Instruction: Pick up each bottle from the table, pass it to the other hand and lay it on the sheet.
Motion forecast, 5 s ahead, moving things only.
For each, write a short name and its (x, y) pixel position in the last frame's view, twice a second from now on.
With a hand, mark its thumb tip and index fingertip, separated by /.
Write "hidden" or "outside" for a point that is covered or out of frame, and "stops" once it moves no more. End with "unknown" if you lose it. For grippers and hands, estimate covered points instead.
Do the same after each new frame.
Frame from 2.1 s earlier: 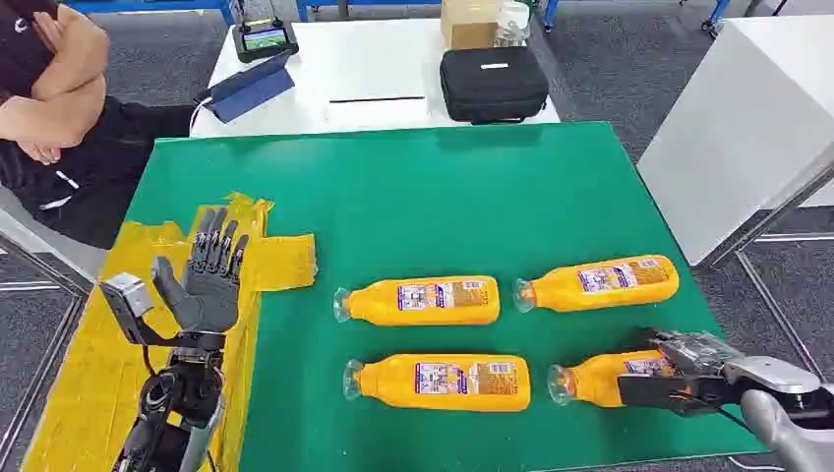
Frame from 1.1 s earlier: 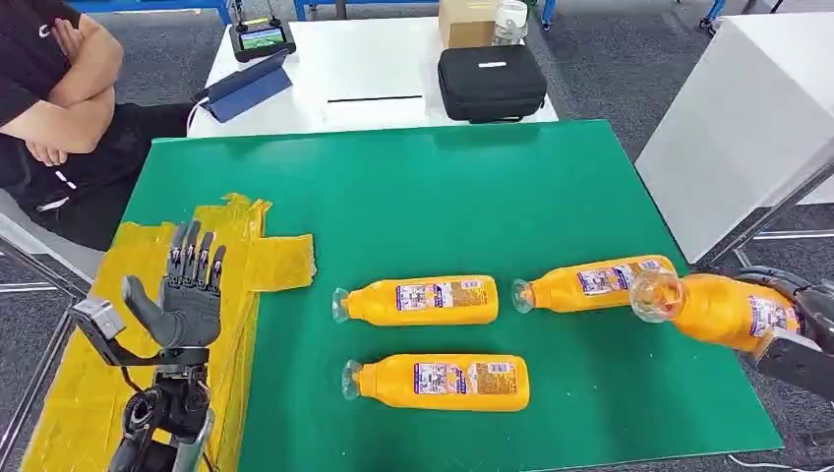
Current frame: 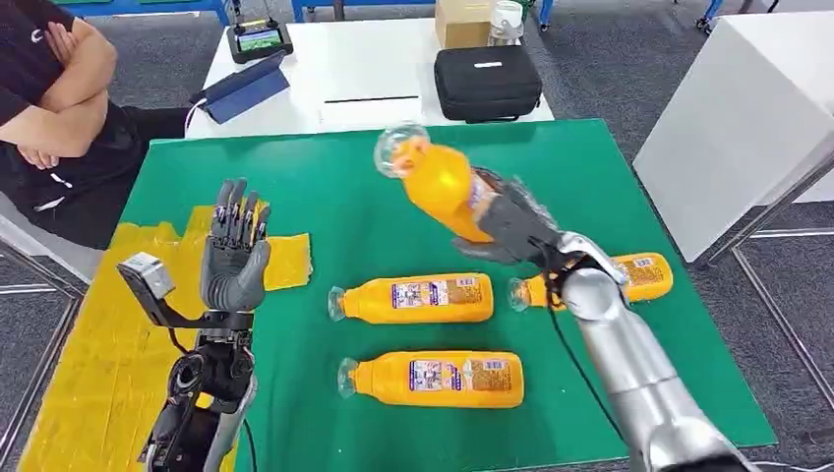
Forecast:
orange detergent bottle: (447, 190) (326, 175) (307, 191) (286, 207) (272, 217) (262, 223) (251, 228) (244, 237) (237, 247) (223, 252) (179, 243)
left robot hand: (265, 244)/(227, 183) (259, 239)/(215, 180) (269, 235)/(219, 183) (287, 234)/(223, 180) (292, 235)/(226, 180) (285, 236)/(229, 186) (278, 237)/(231, 192) (273, 241)/(228, 203) (269, 246)/(223, 215) (257, 247)/(210, 221) (214, 232)/(165, 207)
right robot hand: (455, 243)/(474, 171) (353, 233)/(365, 155) (337, 245)/(348, 171) (328, 259)/(336, 187) (319, 268)/(325, 197) (308, 274)/(312, 203) (297, 279)/(300, 209) (291, 283)/(292, 216) (287, 287)/(285, 223) (290, 289)/(286, 228) (320, 289)/(317, 223)

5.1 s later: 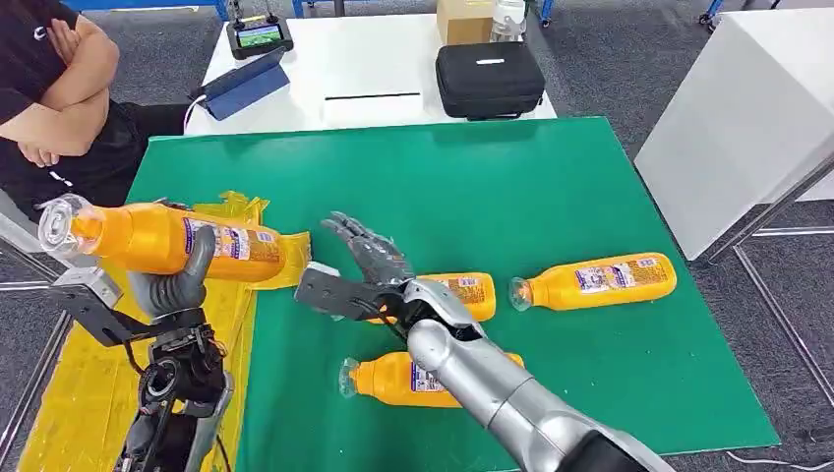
orange detergent bottle: (171, 241) (176, 267) (203, 310) (201, 310) (199, 309) (197, 309) (197, 309) (198, 310) (195, 299) (130, 201) (175, 134)
orange detergent bottle: (438, 381) (438, 381) (438, 381) (438, 381) (438, 381) (438, 381) (439, 379) (440, 378) (441, 377) (442, 374) (425, 303)
left robot hand: (206, 229)/(156, 205) (205, 268)/(177, 229) (215, 331)/(224, 275) (207, 322)/(206, 267) (198, 312)/(188, 259) (190, 303)/(169, 252) (164, 290)/(143, 240) (138, 277)/(116, 227) (116, 267)/(95, 217) (93, 271)/(110, 222) (128, 277)/(146, 231)
right robot hand: (326, 289)/(323, 222) (360, 306)/(348, 237) (392, 355)/(360, 287) (408, 370)/(384, 302) (424, 386)/(407, 316) (440, 402)/(431, 331) (445, 405)/(441, 339) (450, 409)/(451, 347) (453, 412)/(459, 353) (458, 408)/(461, 353) (445, 349)/(464, 293)
person's right hand: (69, 30)/(52, 20) (69, 31)/(52, 21) (69, 33)/(52, 22) (68, 33)/(51, 22) (67, 33)/(50, 22) (66, 33)/(50, 22) (95, 134)/(94, 118) (123, 236)/(139, 213) (143, 311)/(173, 276) (112, 236)/(143, 219) (164, 165)/(193, 180)
person's left hand: (61, 149)/(56, 164) (60, 150)/(55, 165) (57, 153)/(52, 167) (56, 153)/(51, 167) (56, 153)/(50, 168) (55, 154)/(50, 168) (73, 132)/(74, 146) (92, 111)/(98, 124) (107, 94)/(117, 107) outside outside

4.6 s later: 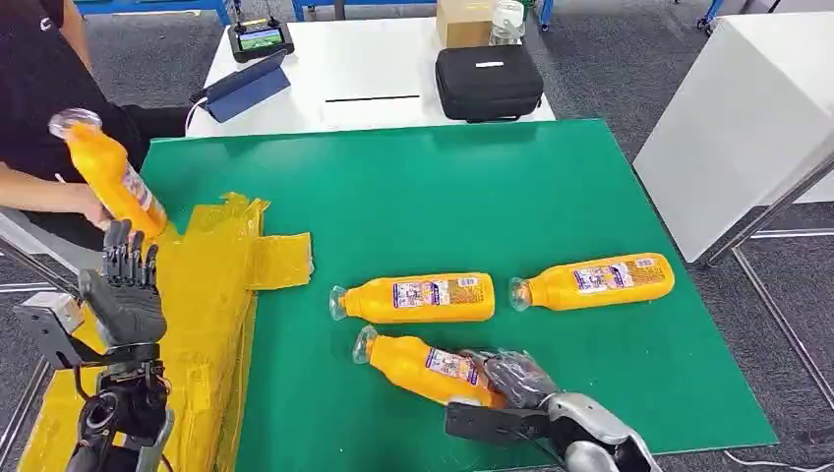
orange detergent bottle: (115, 179) (190, 123) (220, 100) stops
orange detergent bottle: (442, 373) (421, 285) (409, 226) (336, 213) (276, 224) (253, 238) (241, 247) (243, 250) (232, 248) (195, 244) (174, 252)
left robot hand: (87, 272)/(113, 223) (138, 278)/(154, 233) (185, 279)/(180, 233) (215, 264)/(203, 212) (227, 251)/(218, 201) (231, 246)/(225, 201) (238, 243)/(234, 203) (244, 241)/(239, 208) (228, 237)/(218, 204) (193, 231)/(166, 199) (191, 252)/(160, 210)
right robot hand: (459, 407)/(461, 353) (442, 334)/(465, 278) (430, 283)/(452, 221) (363, 264)/(377, 201) (311, 270)/(320, 207) (296, 285)/(300, 220) (288, 296)/(289, 229) (288, 298)/(290, 231) (303, 293)/(308, 219) (360, 270)/(373, 184) (417, 251)/(432, 172)
person's right hand: (104, 219)/(136, 209) (179, 151)/(207, 173) (159, 165)/(168, 197) (124, 200)/(119, 228) (122, 206)/(117, 233) stops

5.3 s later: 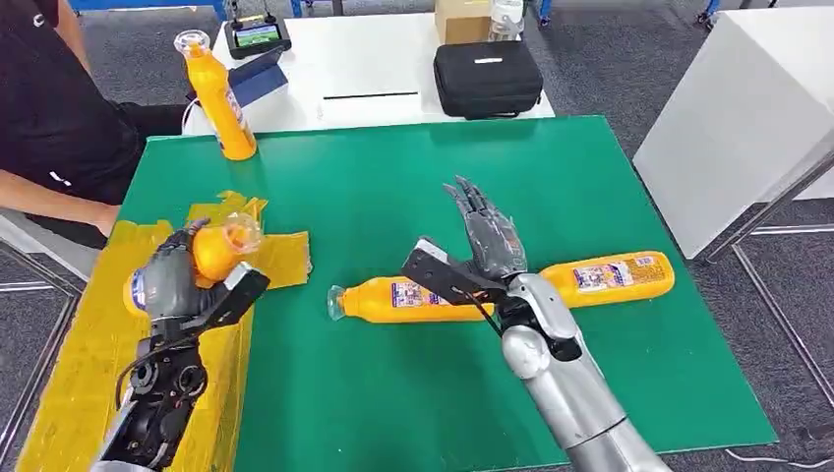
orange detergent bottle: (192, 265) (229, 282) (242, 278) (245, 286) (236, 286) (214, 269) (178, 194) (193, 145) (215, 134) stops
orange detergent bottle: (416, 299) (416, 299) (416, 299) (417, 301) (411, 305) (404, 309) (402, 305) (401, 276) (394, 222) (348, 210) (292, 218)
left robot hand: (222, 287)/(203, 223) (250, 300)/(257, 237) (259, 291)/(259, 233) (236, 264)/(231, 216) (219, 254)/(210, 194) (203, 242)/(199, 174) (183, 221)/(211, 184) (192, 234)/(210, 205) (224, 243)/(199, 204) (251, 245)/(204, 196) (266, 239)/(219, 192)
right robot hand: (433, 256)/(444, 185) (420, 276)/(427, 215) (415, 305)/(421, 243) (425, 319)/(430, 259) (423, 325)/(426, 271) (416, 331)/(416, 281) (415, 328)/(418, 279) (420, 309)/(423, 257) (413, 276)/(422, 209) (372, 264)/(381, 198) (329, 264)/(333, 202)
person's right hand: (120, 207)/(115, 235) (120, 207)/(115, 235) (124, 205)/(119, 233) (102, 134)/(123, 144) (128, 193)/(158, 179) (134, 262)/(171, 236) (129, 179)/(160, 215) (173, 162)/(203, 188) (141, 162)/(168, 170) (121, 206)/(116, 233) (122, 205)/(117, 230)

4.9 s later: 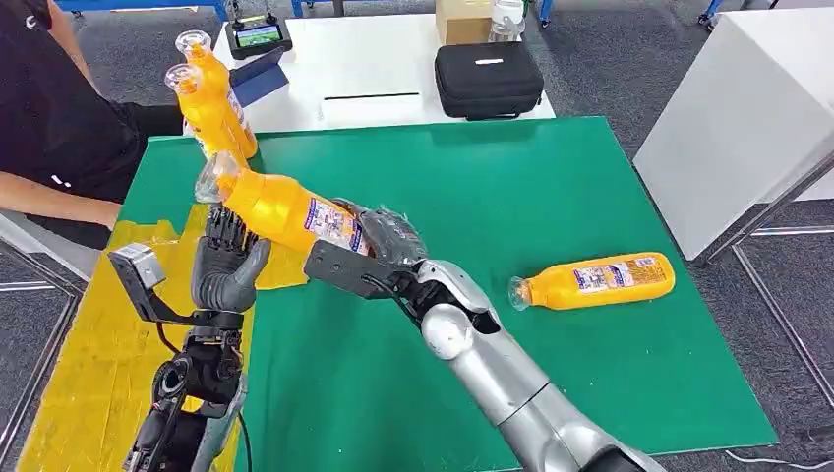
orange detergent bottle: (294, 216) (285, 223) (275, 229) (265, 236) (267, 235) (269, 234) (262, 236) (222, 247) (211, 256) (242, 284) (256, 290)
left robot hand: (266, 240)/(218, 193) (268, 236)/(225, 187) (269, 232)/(231, 181) (271, 228)/(238, 175) (275, 226)/(243, 179) (279, 224)/(247, 184) (273, 225)/(239, 190) (235, 236)/(196, 203) (252, 262)/(218, 220) (289, 304)/(287, 255) (299, 312)/(305, 260)
right robot hand: (331, 263)/(335, 201) (321, 269)/(325, 205) (310, 274)/(316, 209) (300, 279)/(306, 213) (301, 280)/(308, 210) (302, 281)/(310, 208) (317, 277)/(325, 200) (384, 258)/(389, 175) (425, 257)/(428, 175) (450, 257)/(459, 185) (448, 251)/(463, 192)

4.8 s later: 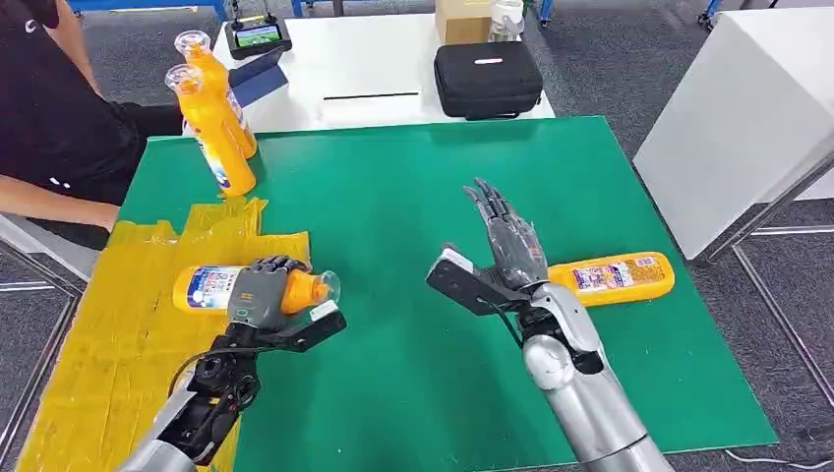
orange detergent bottle: (253, 289) (262, 291) (257, 290) (251, 289) (214, 251) (150, 189) (122, 132) (150, 102) stops
left robot hand: (297, 313)/(304, 265) (302, 310)/(308, 253) (291, 305)/(295, 246) (235, 278)/(221, 223) (154, 263)/(125, 210) (123, 271)/(98, 213) (125, 264)/(106, 207) (128, 261)/(111, 204) (130, 259)/(114, 203) (133, 251)/(120, 194) (141, 242)/(131, 185)
right robot hand: (448, 248)/(464, 188) (447, 257)/(463, 198) (450, 260)/(466, 200) (485, 273)/(506, 203) (583, 308)/(601, 233) (654, 329)/(671, 259) (650, 319)/(672, 255) (622, 305)/(640, 250) (615, 303)/(631, 251) (613, 303)/(628, 253) (604, 297)/(617, 247)
person's right hand: (119, 207)/(113, 231) (121, 207)/(116, 231) (137, 190)/(149, 212) (157, 219)/(192, 222) (152, 244)/(187, 222) (130, 216)/(152, 205) (132, 175)/(158, 192) (142, 167)/(158, 187) (125, 205)/(122, 227) stops

